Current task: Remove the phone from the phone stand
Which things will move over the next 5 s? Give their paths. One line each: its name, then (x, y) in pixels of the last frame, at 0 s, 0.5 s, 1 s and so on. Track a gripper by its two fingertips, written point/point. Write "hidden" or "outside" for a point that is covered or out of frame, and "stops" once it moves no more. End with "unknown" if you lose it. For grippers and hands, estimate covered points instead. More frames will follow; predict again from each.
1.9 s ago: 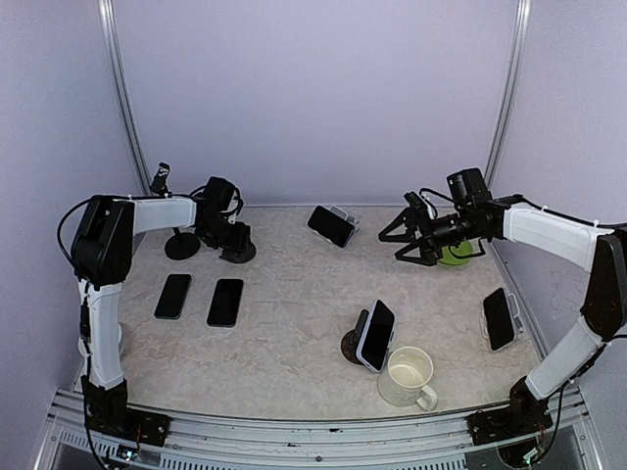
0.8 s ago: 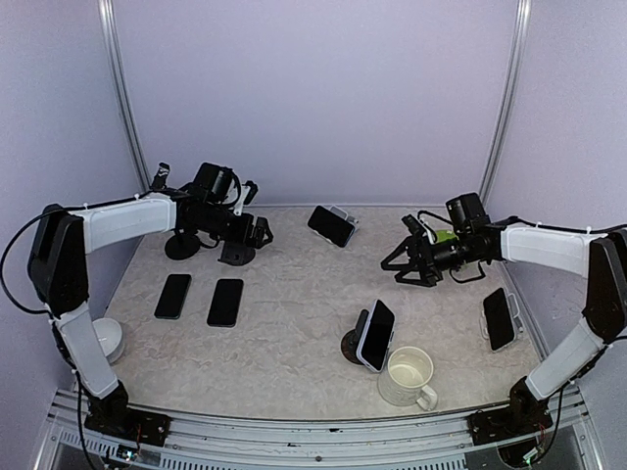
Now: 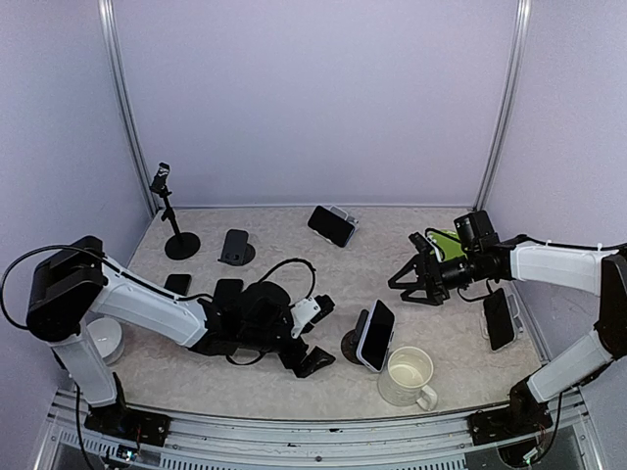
phone in clear case: (375, 336) (375, 336) (377, 333) (380, 330) (383, 326) (387, 321) (388, 322) (388, 323) (387, 318) (385, 312) (379, 296)
dark phone stand with round base: (360, 339) (360, 339) (366, 334) (373, 328) (376, 324) (379, 321) (381, 320) (383, 322) (384, 319) (383, 315) (379, 320)
robot's left gripper: (313, 330)/(333, 361) (328, 338)/(348, 370) (328, 319)/(351, 346) (323, 297)/(348, 318) (340, 328)/(356, 361) (345, 313)/(365, 340) (331, 294)/(353, 316) (321, 285)/(344, 307) (320, 277)/(343, 300) (315, 272)/(338, 296) (306, 262)/(330, 291)
robot's right gripper: (390, 284)/(403, 297) (395, 280)/(407, 294) (400, 275)/(412, 291) (400, 278)/(413, 291) (399, 279)/(411, 291) (397, 285)/(410, 296) (399, 291)/(408, 297) (405, 305)/(411, 309) (410, 311)/(414, 313) (411, 302)/(412, 303) (410, 290)/(410, 291)

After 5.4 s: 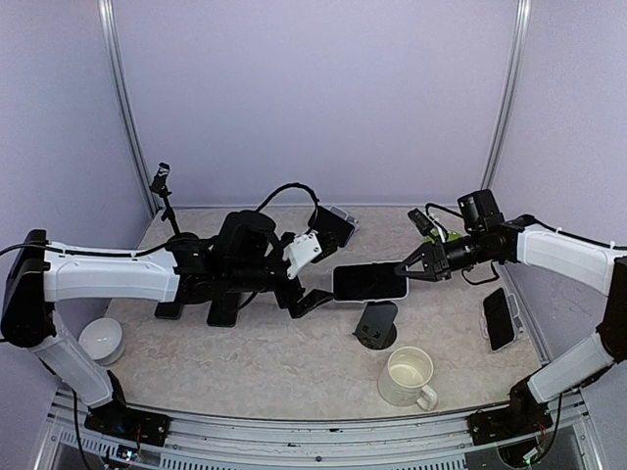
phone in clear case: (370, 282) (359, 289) (352, 294) (349, 296) (344, 291) (324, 282) (294, 287) (283, 305) stops
robot's left gripper: (315, 255)/(333, 296) (337, 263)/(348, 309) (346, 278)/(352, 324) (344, 286)/(349, 321) (338, 281)/(349, 315) (321, 277)/(343, 300) (281, 277)/(311, 280) (268, 304)/(298, 306) (265, 302)/(295, 304) (262, 302)/(299, 305) (269, 278)/(307, 281)
robot's right gripper: (396, 273)/(397, 274) (379, 281)/(380, 283) (371, 282)/(372, 284) (366, 287)/(368, 288) (361, 275)/(368, 282) (378, 244)/(390, 258) (384, 253)/(396, 266) (385, 256)/(397, 269) (385, 258)/(397, 271) (387, 272)/(400, 282) (388, 299)/(399, 305)

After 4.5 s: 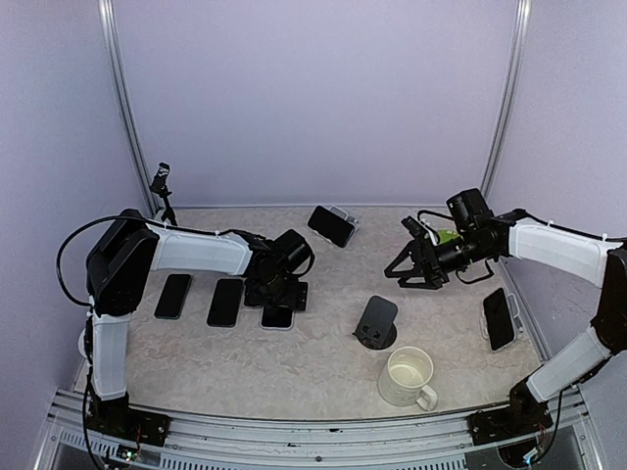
dark phone stand with round base: (376, 323) (376, 323) (376, 323) (366, 309) (356, 294) (348, 286) (341, 284) (315, 263) (299, 243) (294, 244) (291, 246)
robot's left gripper: (262, 302)/(299, 305) (270, 274)/(308, 276) (284, 264)/(320, 267) (319, 265)/(351, 275) (341, 275)/(370, 295) (345, 273)/(369, 293) (343, 271)/(364, 287) (304, 249)/(328, 257) (287, 230)/(311, 234) (280, 235)/(303, 238) (277, 238)/(304, 240)
robot's right gripper: (387, 273)/(400, 283) (387, 300)/(398, 306) (383, 310)/(385, 311) (373, 285)/(373, 285) (364, 273)/(364, 273) (362, 274)/(362, 274) (358, 270)/(363, 274) (361, 243)/(371, 253) (363, 239)/(373, 249) (364, 235)/(375, 245) (362, 202)/(374, 212)

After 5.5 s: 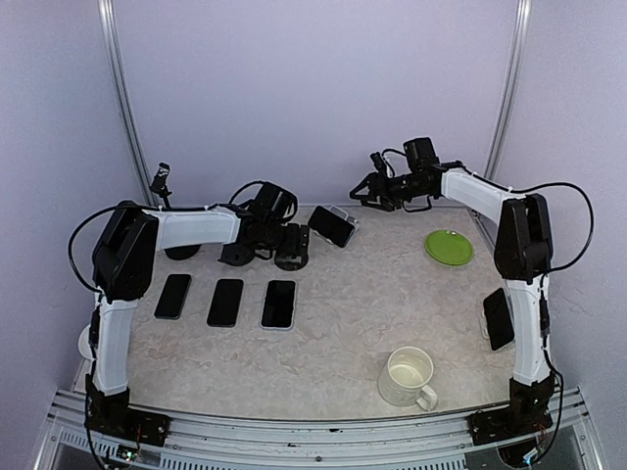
blue-edged phone: (331, 226) (331, 226) (331, 226) (331, 226) (331, 226) (340, 238) (353, 256) (358, 267) (362, 279) (355, 286) (353, 288)
silver phone stand: (337, 224) (337, 224) (337, 224) (337, 224) (336, 224) (343, 236) (354, 253) (359, 264) (362, 276) (355, 284) (353, 286)
robot's left gripper: (274, 240)/(307, 242) (277, 200)/(311, 202) (272, 200)/(306, 203) (269, 199)/(303, 202) (268, 199)/(302, 202) (266, 198)/(300, 203) (288, 194)/(316, 214) (307, 248)/(316, 288) (321, 259)/(323, 301) (327, 272)/(326, 313) (332, 273)/(332, 305)
robot's right gripper: (352, 196)/(363, 203) (347, 210)/(355, 216) (346, 208)/(351, 212) (342, 211)/(346, 215) (340, 214)/(341, 215) (349, 222)/(350, 223) (362, 239)/(363, 240) (366, 249)/(366, 249) (366, 260)/(366, 260) (357, 269)/(357, 269) (353, 267)/(354, 267)

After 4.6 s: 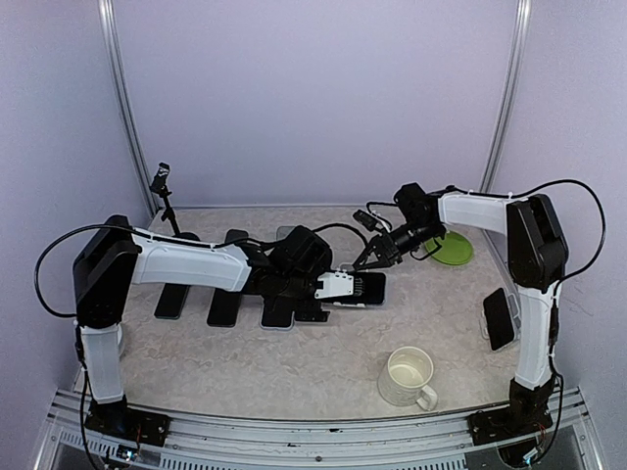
blue-edged phone: (353, 288) (352, 287) (348, 280) (336, 259) (315, 228) (308, 221) (307, 224) (315, 240) (333, 272) (337, 297) (336, 308)
silver phone stand: (353, 286) (352, 286) (355, 285) (358, 276) (349, 252) stops
robot's left gripper: (329, 273)/(327, 314) (332, 274)/(332, 304) (324, 273)/(325, 303) (315, 250)/(320, 282) (291, 229)/(305, 257) (282, 227)/(300, 251) (280, 234)/(302, 254) (296, 256)/(321, 272) (314, 295)/(343, 302) (316, 318)/(346, 322) (317, 323)/(347, 324)
robot's right gripper: (355, 268)/(355, 268) (354, 267)/(354, 267) (355, 269)/(356, 269) (367, 262)/(367, 262) (352, 236)/(352, 236) (348, 238)/(349, 238) (349, 234)/(352, 235) (354, 226)/(363, 226) (378, 208)/(394, 205) (398, 207)/(419, 204) (408, 213)/(432, 211)

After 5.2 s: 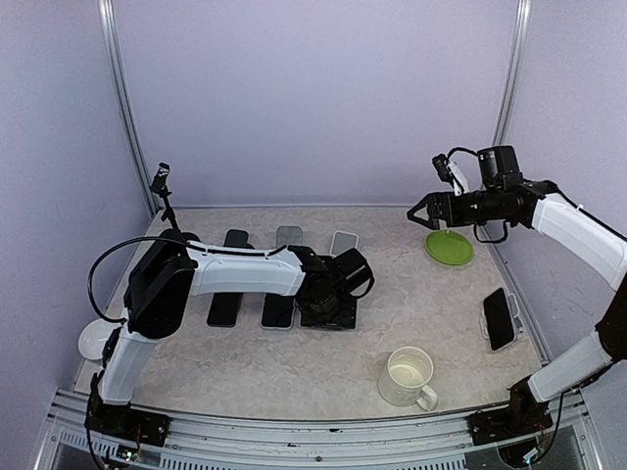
black phone with pale edge: (499, 319) (499, 319) (499, 319) (499, 319) (499, 319) (498, 319) (490, 315) (473, 301) (454, 289) (450, 287) (445, 286)
white folding phone stand: (503, 319) (503, 319) (503, 319) (503, 319) (503, 319) (503, 320) (501, 320) (487, 311) (473, 301) (468, 300) (460, 300)
robot's left gripper: (319, 323)/(348, 323) (318, 324)/(358, 323) (320, 294)/(360, 292) (318, 272)/(356, 269) (315, 265)/(352, 260) (308, 259)/(345, 253) (306, 256)/(342, 249) (331, 248)/(364, 241) (396, 266)/(426, 263) (394, 288)/(424, 289) (392, 289)/(423, 291)
robot's right gripper: (409, 215)/(433, 213) (420, 231)/(445, 234) (464, 243)/(492, 258) (494, 272)/(527, 290) (494, 293)/(521, 305) (495, 302)/(514, 310) (499, 301)/(504, 304) (489, 291)/(493, 294) (471, 279)/(473, 281) (470, 278)/(472, 279) (464, 279)/(465, 280)

